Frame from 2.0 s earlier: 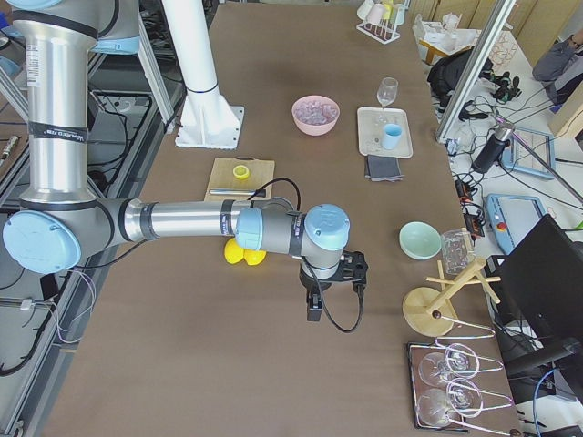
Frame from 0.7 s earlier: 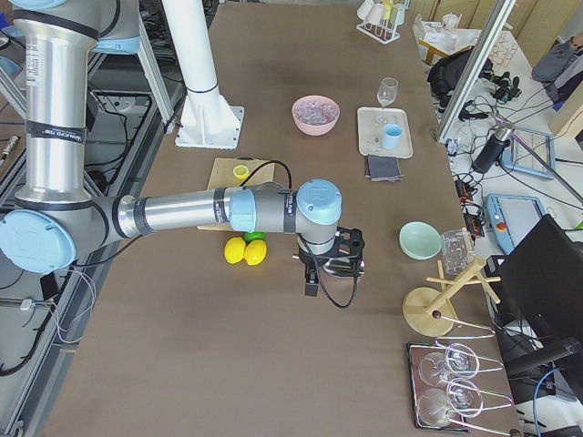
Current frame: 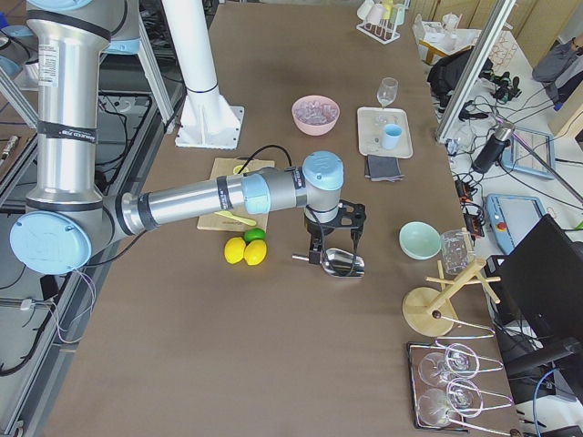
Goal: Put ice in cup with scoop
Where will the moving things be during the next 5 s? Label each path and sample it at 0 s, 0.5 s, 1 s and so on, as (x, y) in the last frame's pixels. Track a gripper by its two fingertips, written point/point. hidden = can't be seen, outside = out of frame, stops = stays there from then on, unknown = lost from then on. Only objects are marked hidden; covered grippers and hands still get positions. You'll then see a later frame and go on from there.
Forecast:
metal scoop: (336, 262) (336, 262) (336, 262) (336, 262) (336, 262) (336, 262) (334, 258) (332, 254) (332, 235) (334, 207) (335, 178)
robot's left gripper: outside outside (343, 15)/(330, 19) (336, 45)/(320, 46) (331, 69)/(313, 69) (332, 75)/(314, 75) (328, 86)/(310, 85) (325, 98)/(307, 98) (325, 100)/(306, 100) (325, 105)/(306, 106) (324, 106)/(306, 106)
robot's right gripper: (321, 233)/(316, 261) (324, 224)/(318, 250) (325, 234)/(315, 257) (316, 240)/(307, 263) (309, 247)/(302, 269) (307, 247)/(300, 268) (299, 257)/(297, 268) (292, 255)/(291, 260) (295, 241)/(296, 247) (304, 226)/(308, 230) (314, 195)/(319, 198)

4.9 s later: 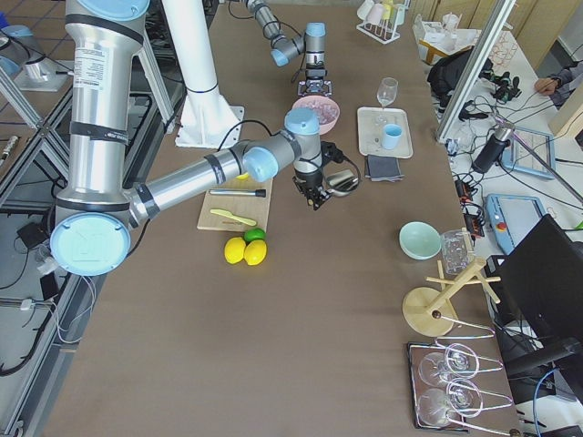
metal scoop: (335, 185) (333, 158) (332, 131) (328, 118) (325, 113) (323, 109) (321, 108) (320, 109) stops
robot's right gripper: (312, 205)/(316, 209) (321, 165)/(327, 167) (322, 145)/(328, 146) (319, 138)/(325, 138) (314, 126)/(320, 127) (315, 113)/(320, 113) (315, 108)/(321, 108) (311, 107)/(317, 107) stops

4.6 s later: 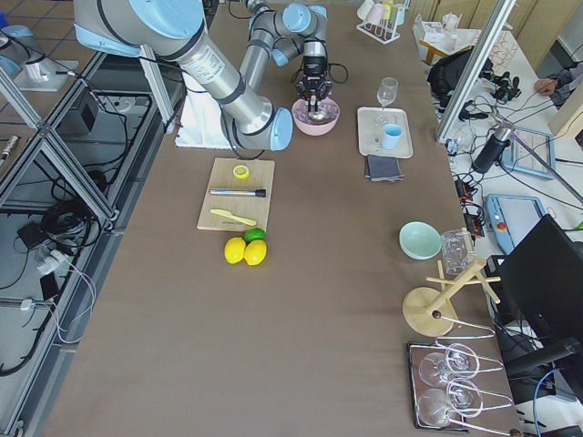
metal scoop: (318, 113) (319, 113) (321, 113) (321, 111) (322, 113) (323, 114) (323, 117) (322, 118) (320, 118) (325, 121) (348, 131)
robot's right gripper: (310, 113)/(315, 113) (311, 112)/(316, 112) (312, 123)/(317, 122) (316, 128)/(321, 127) (317, 133)/(322, 133) (318, 140)/(323, 139) (318, 146)/(323, 146) (311, 146)/(316, 146) (304, 142)/(309, 142) (306, 145)/(311, 146) (321, 156)/(325, 159)

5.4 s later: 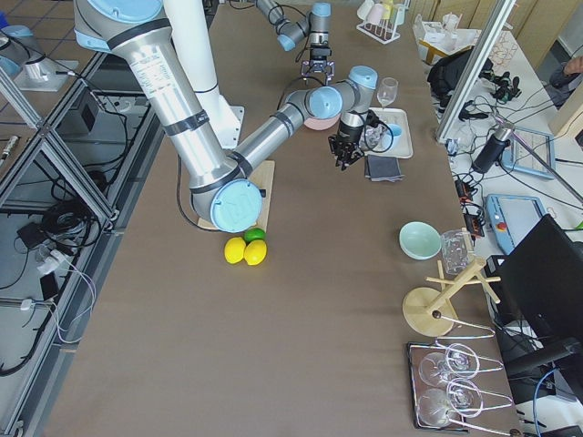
metal scoop: (367, 139) (378, 137) (389, 135) stops
robot's left gripper: (326, 88)/(308, 87) (329, 72)/(311, 72) (336, 59)/(320, 62) (336, 52)/(324, 57) outside/(342, 4) outside outside outside/(335, 0) outside/(335, 2) outside outside
robot's right gripper: (337, 166)/(342, 169) (362, 161)/(367, 164) (369, 155)/(374, 158) (365, 156)/(370, 159) (362, 152)/(367, 154) (364, 147)/(369, 150) (367, 145)/(373, 148) stops

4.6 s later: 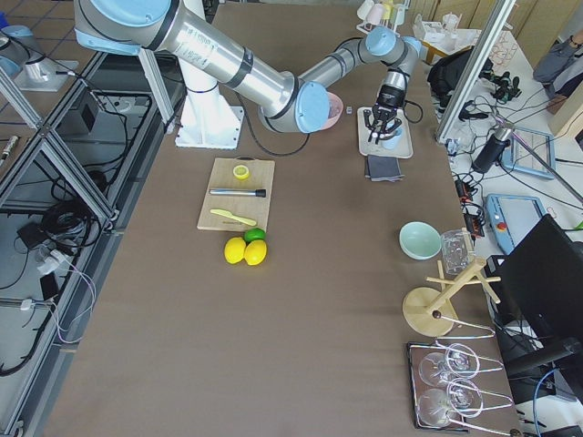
metal scoop: (388, 128) (387, 131) (386, 134) (384, 141) (366, 184) (356, 220) (348, 254) (343, 275) stops
robot's right gripper: (369, 143)/(374, 145) (369, 143)/(375, 145) (370, 142)/(376, 144) (360, 159)/(366, 161) (320, 199)/(323, 203) (302, 241)/(302, 247) (298, 263)/(297, 269) (303, 260)/(299, 279) (316, 262)/(311, 291) (308, 276)/(304, 308) (305, 281)/(303, 314)

